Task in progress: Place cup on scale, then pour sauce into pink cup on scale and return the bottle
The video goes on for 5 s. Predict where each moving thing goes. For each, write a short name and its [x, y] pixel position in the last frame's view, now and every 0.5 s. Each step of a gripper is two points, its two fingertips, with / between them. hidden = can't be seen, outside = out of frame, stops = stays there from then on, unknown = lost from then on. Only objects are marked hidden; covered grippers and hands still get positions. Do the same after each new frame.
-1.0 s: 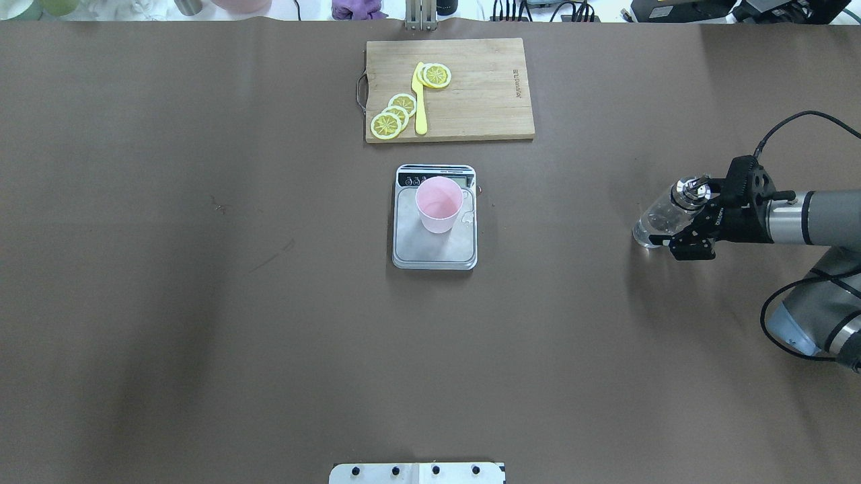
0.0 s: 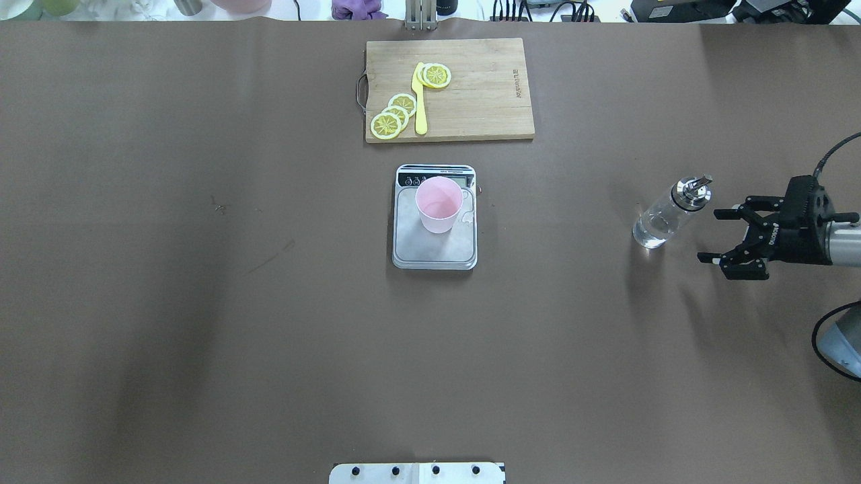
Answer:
robot's right gripper: [698, 255]/[714, 215] [760, 240]/[782, 203] [837, 229]/outside outside outside outside outside outside outside outside outside

